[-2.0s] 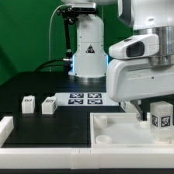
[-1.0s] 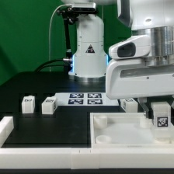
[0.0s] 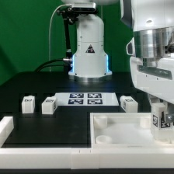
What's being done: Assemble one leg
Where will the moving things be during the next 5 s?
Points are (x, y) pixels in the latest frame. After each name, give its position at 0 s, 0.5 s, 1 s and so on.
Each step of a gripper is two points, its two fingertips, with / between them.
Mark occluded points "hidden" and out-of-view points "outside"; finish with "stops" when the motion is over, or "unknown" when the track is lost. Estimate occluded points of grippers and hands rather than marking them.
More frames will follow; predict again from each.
gripper: (160, 117)/(167, 121) (154, 115)/outside (152, 117)/outside (147, 120)/outside (153, 119)/(172, 117) (155, 118)/(171, 119) (159, 117)/(169, 121) (154, 116)/outside (148, 117)/outside (147, 120)/outside (148, 120)/outside

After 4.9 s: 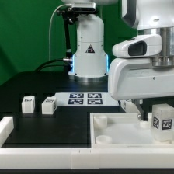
gripper: (147, 121)/outside (155, 119)/(170, 119) (155, 118)/(169, 121) (162, 118)/(169, 122) (154, 117)/outside (151, 119)/outside (149, 121)/outside (157, 120)/(172, 120) (156, 119)/(170, 121) (158, 118)/(167, 122) (153, 117)/(172, 124)

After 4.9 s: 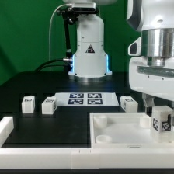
gripper: (156, 117)/(170, 123) (153, 117)/outside (143, 120)/outside (144, 121)/outside (153, 121)/(168, 122) (155, 121)/(170, 123) (158, 120)/(167, 124) (160, 120)/(166, 124) (150, 118)/outside (146, 119)/outside (144, 120)/outside

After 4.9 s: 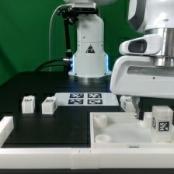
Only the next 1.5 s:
white table leg with markers: (162, 124) (160, 124) (160, 124) (143, 123)
white square tabletop: (134, 130) (132, 130) (133, 130) (119, 128)
gripper: (144, 120)/outside (150, 121)/(171, 122) (153, 121)/(169, 122) (138, 119)/(151, 123)

